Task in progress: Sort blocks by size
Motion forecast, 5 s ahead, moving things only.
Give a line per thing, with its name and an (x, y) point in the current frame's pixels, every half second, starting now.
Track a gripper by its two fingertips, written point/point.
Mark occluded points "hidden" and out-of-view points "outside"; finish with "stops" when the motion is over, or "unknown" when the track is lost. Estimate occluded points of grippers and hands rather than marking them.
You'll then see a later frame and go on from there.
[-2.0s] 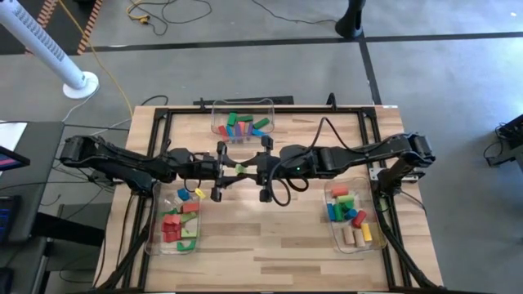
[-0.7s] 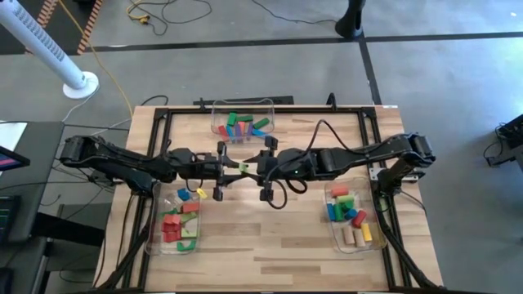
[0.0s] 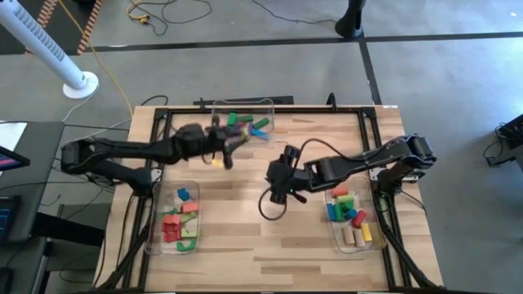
light green rectangular block: (245, 133) (238, 113) (244, 125) stops
robot's left gripper: (246, 137)/(248, 142) (236, 115)/(238, 119) (237, 119)/(241, 124) (236, 116)/(240, 125) (226, 122)/(229, 133) (200, 136)/(202, 147) (201, 149)/(201, 160) (204, 149)/(203, 161) (208, 154)/(208, 166) (210, 158)/(210, 169) (211, 163)/(211, 172)
robot's right gripper: (266, 178)/(271, 161) (273, 193)/(277, 177) (273, 195)/(277, 179) (274, 195)/(279, 179) (295, 195)/(299, 177) (328, 196)/(333, 177) (335, 181)/(338, 163) (340, 170)/(341, 152) (346, 164)/(348, 146) (334, 161)/(339, 145) (332, 163)/(337, 149)

